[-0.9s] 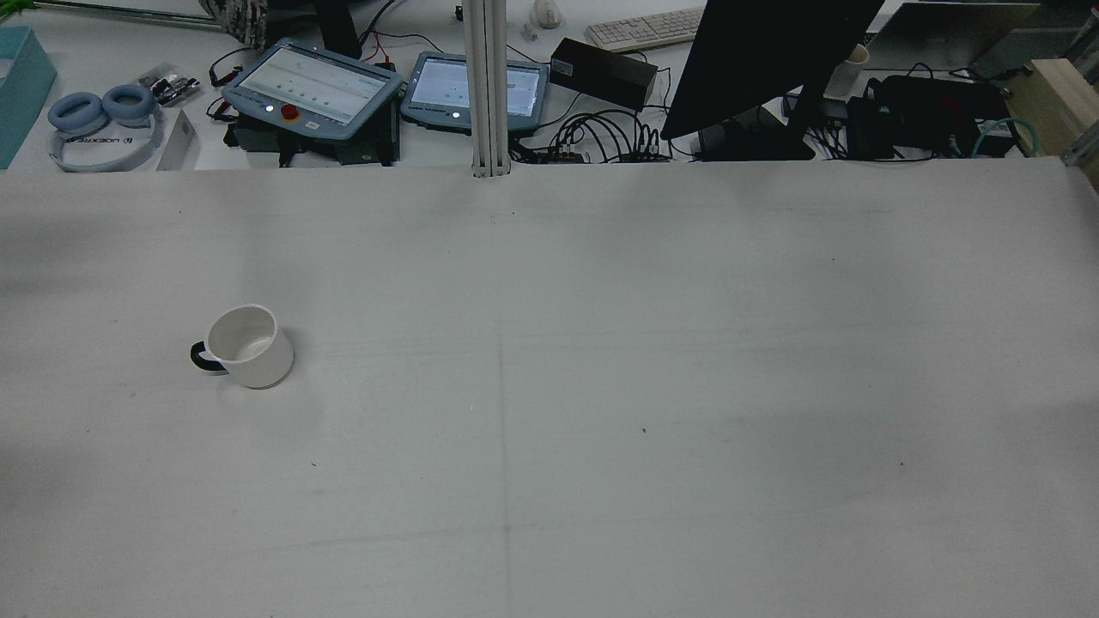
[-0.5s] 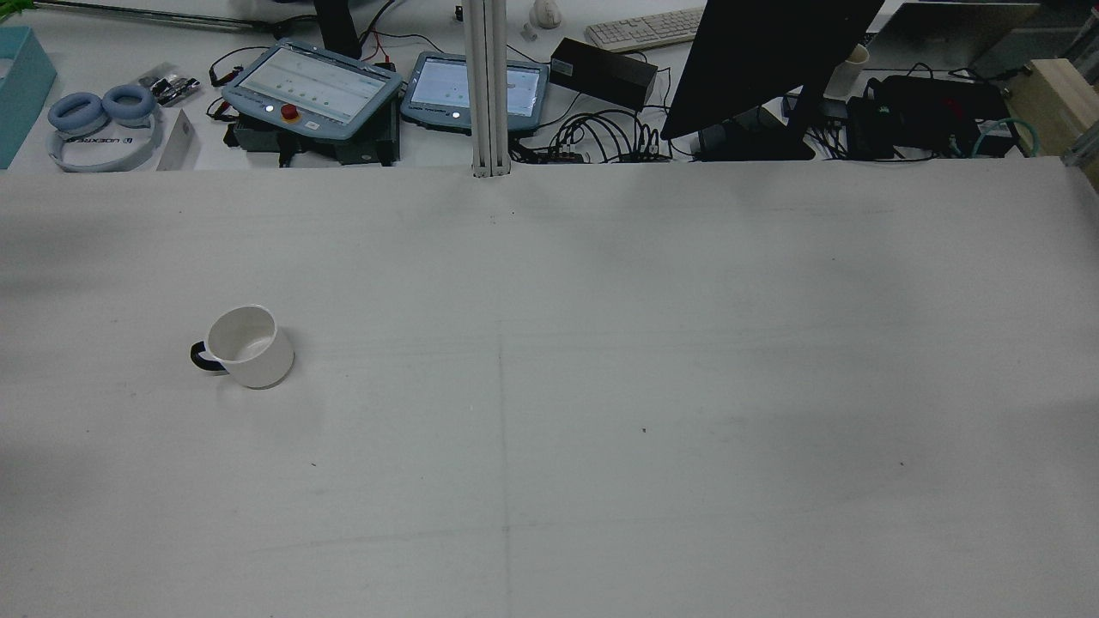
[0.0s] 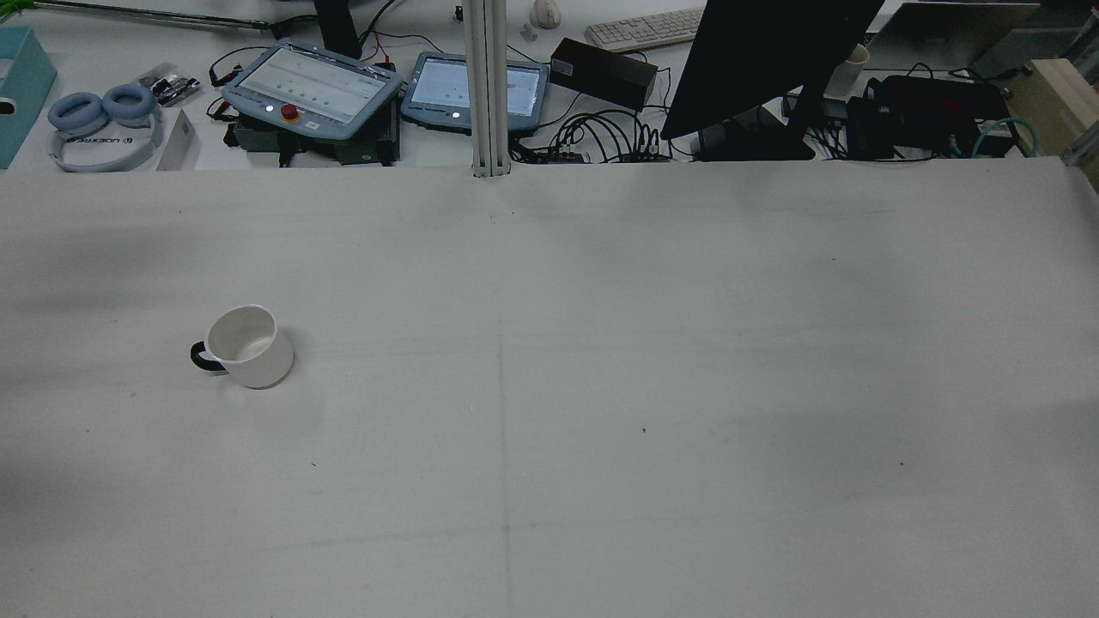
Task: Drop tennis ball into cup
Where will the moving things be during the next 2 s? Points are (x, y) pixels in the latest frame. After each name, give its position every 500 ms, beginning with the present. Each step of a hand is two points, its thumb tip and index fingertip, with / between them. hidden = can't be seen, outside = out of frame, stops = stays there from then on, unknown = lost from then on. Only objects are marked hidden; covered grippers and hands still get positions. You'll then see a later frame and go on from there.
yellow tennis ball: hidden (156, 230) (170, 242) (215, 300) (249, 344)
robot hand: outside (167, 263)/(208, 258) (189, 275)/(221, 258) (202, 279)/(243, 232) (150, 232)/(204, 179)

